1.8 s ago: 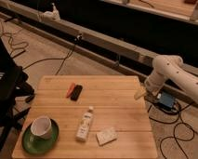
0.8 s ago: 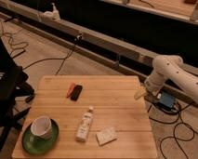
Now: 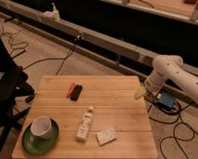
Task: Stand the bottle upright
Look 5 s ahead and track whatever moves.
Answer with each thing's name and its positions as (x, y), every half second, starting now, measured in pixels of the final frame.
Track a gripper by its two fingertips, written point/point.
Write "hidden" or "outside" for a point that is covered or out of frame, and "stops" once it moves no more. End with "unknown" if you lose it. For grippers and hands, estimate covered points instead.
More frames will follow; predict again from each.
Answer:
robot's right gripper: (138, 99)/(154, 95) (137, 99)/(154, 95) (128, 97)/(145, 95) (112, 104)/(130, 100) (95, 117)/(113, 108) (95, 115)/(113, 107) (84, 111)/(103, 105) (76, 109)/(96, 104) (75, 108)/(95, 103) (73, 110)/(93, 106) (74, 111)/(93, 107)

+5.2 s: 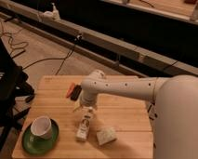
white plastic bottle: (85, 125) (85, 125) (85, 125) (85, 125) (88, 123) (86, 112) (84, 101) (84, 99) (86, 93) (88, 85) (90, 81)
robot's right gripper: (76, 111)/(96, 108) (80, 110)/(100, 108) (81, 108)/(100, 108) (86, 110)/(95, 110) (90, 108)/(91, 108) (87, 94)/(89, 94) (85, 85)/(86, 85) (85, 85)/(86, 85) (87, 79)/(88, 79) (89, 67)/(90, 67) (92, 64)/(93, 64)

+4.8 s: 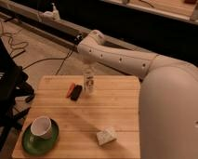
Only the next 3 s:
white plastic bottle: (89, 81) (91, 81) (92, 81) (95, 82) stops
robot's right gripper: (90, 64)/(91, 64) (94, 65)/(95, 65) (95, 66)/(96, 66) (97, 66)/(98, 66) (97, 66)/(98, 66) (93, 67)/(99, 67) (88, 67)/(105, 68)

